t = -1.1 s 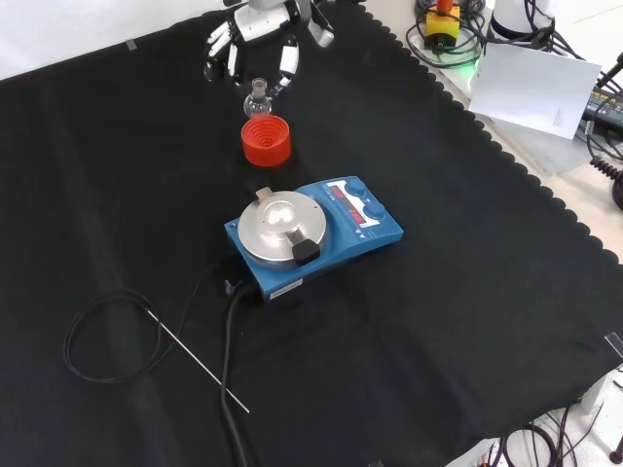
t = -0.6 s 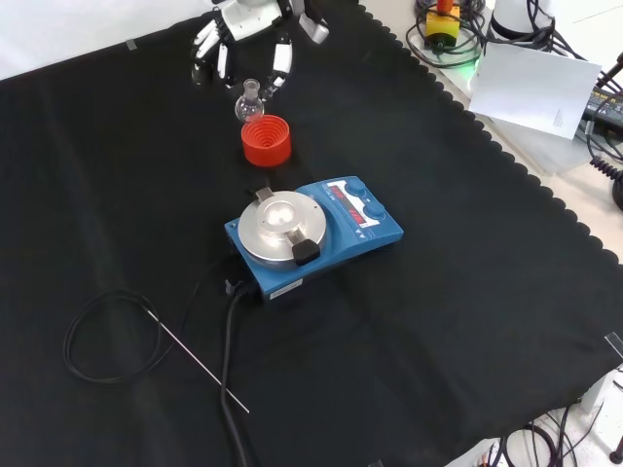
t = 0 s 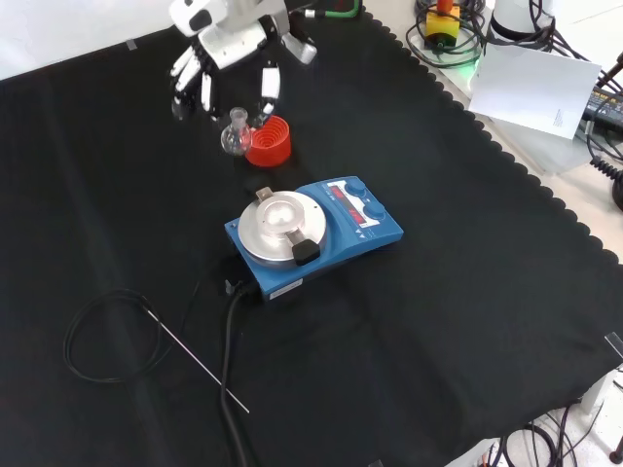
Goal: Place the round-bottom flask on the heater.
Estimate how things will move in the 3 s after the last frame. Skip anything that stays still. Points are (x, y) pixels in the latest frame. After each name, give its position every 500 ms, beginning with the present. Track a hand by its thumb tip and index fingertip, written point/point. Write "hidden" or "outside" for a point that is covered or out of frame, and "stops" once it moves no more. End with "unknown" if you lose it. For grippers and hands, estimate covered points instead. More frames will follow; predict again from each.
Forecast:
glass round-bottom flask: (237, 135) (252, 158) (266, 181) (278, 200) (278, 203) (278, 207) (278, 209)
white robot hand: (255, 125)/(219, 123) (270, 147)/(234, 147) (284, 169)/(249, 172) (296, 187)/(261, 192) stops

